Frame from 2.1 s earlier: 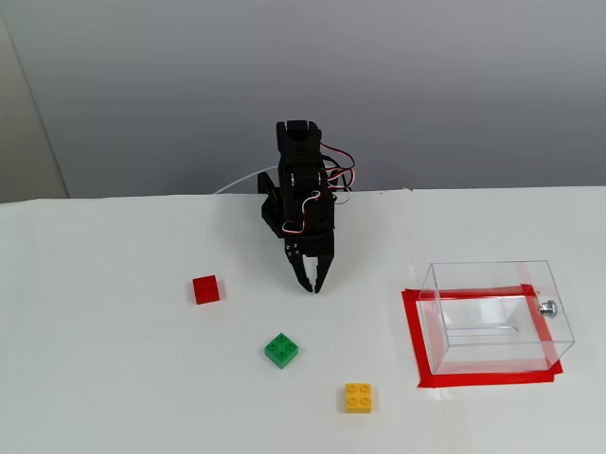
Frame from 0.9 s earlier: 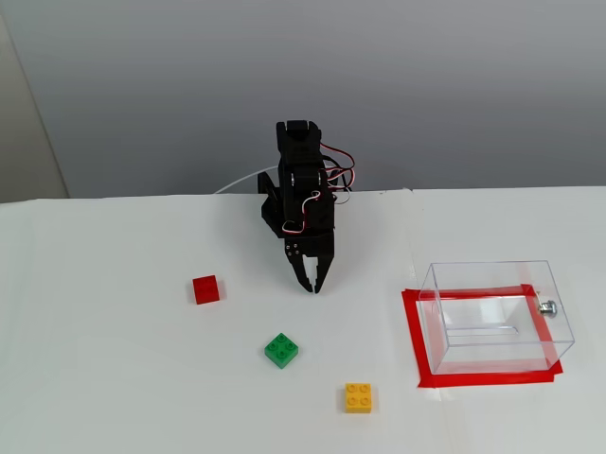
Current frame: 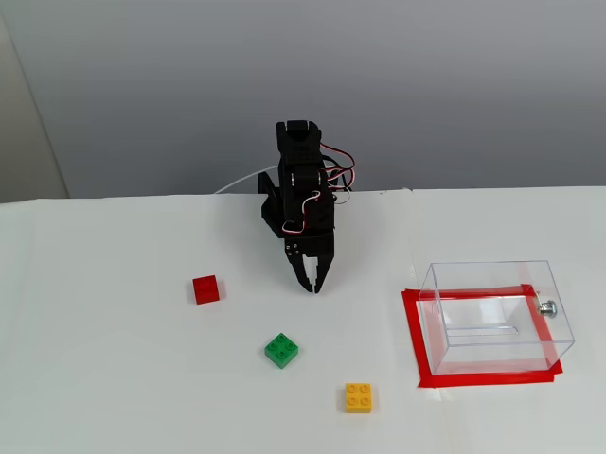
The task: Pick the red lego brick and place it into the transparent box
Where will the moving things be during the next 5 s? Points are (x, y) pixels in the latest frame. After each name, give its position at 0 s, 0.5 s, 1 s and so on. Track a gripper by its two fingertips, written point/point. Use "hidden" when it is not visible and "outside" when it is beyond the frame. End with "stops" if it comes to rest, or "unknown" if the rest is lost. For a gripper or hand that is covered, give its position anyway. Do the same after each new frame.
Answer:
gripper: (312, 310)/(312, 310) (312, 310)/(312, 310) (312, 310)/(312, 310) (309, 299)/(309, 299) (285, 293)/(285, 293) (241, 282)/(241, 282) (213, 281)/(213, 281) (206, 292)/(206, 292) (214, 295)/(214, 295) (211, 299)/(207, 287) (203, 303)/(196, 283)

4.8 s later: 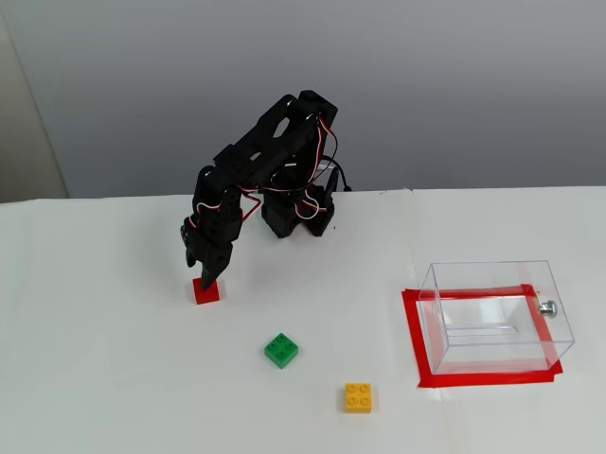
red lego brick: (205, 289) (205, 289) (205, 289) (206, 290) (206, 291) (205, 292) (207, 293) (207, 287) (206, 277) (235, 275) (284, 268)
gripper: (203, 303)/(196, 283) (211, 308)/(203, 287) (214, 309)/(205, 289) (216, 312)/(208, 292) (211, 317)/(203, 297) (214, 318)/(206, 298) (214, 318)/(208, 303) (207, 317)/(202, 302) (211, 304)/(203, 290) (234, 305)/(218, 294) (290, 304)/(266, 300)

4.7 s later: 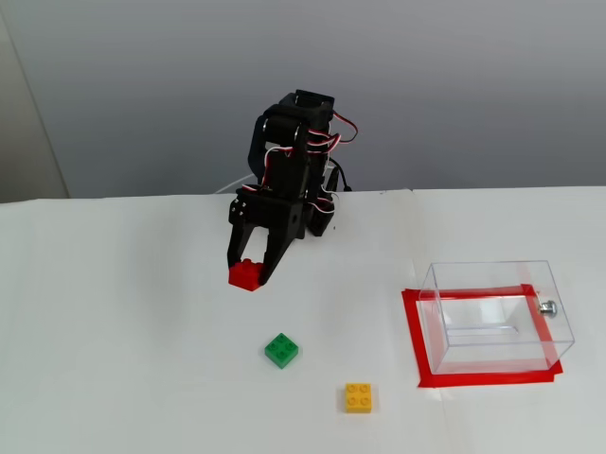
red lego brick: (246, 274) (309, 263) (368, 254) (427, 251) (481, 253) (494, 267) (499, 282) (499, 299) (493, 318) (489, 334) (489, 334)
gripper: (252, 307)/(232, 298) (320, 298)/(295, 297) (390, 281)/(365, 287) (448, 275)/(427, 287) (494, 269)/(479, 284) (504, 279)/(494, 294) (502, 292)/(493, 307) (516, 295)/(508, 310) (515, 295)/(499, 325) (515, 296)/(505, 316) (520, 291)/(520, 291)

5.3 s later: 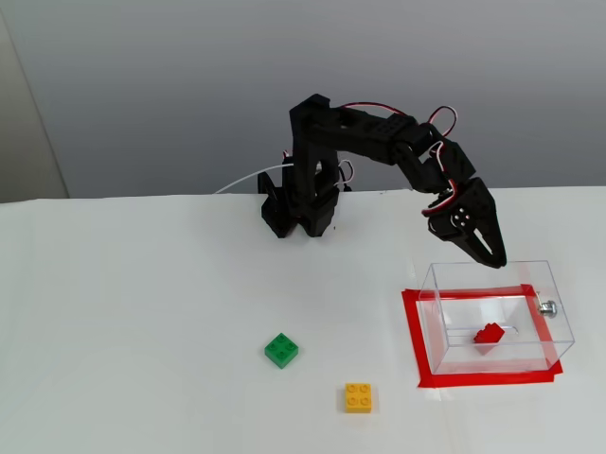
gripper: (511, 285)/(511, 285) (428, 256)/(428, 256) (347, 228)/(347, 228) (321, 257)/(321, 257) (313, 293)/(313, 293) (307, 327)/(307, 327) (306, 324)/(306, 324) (312, 308)/(312, 308) stops

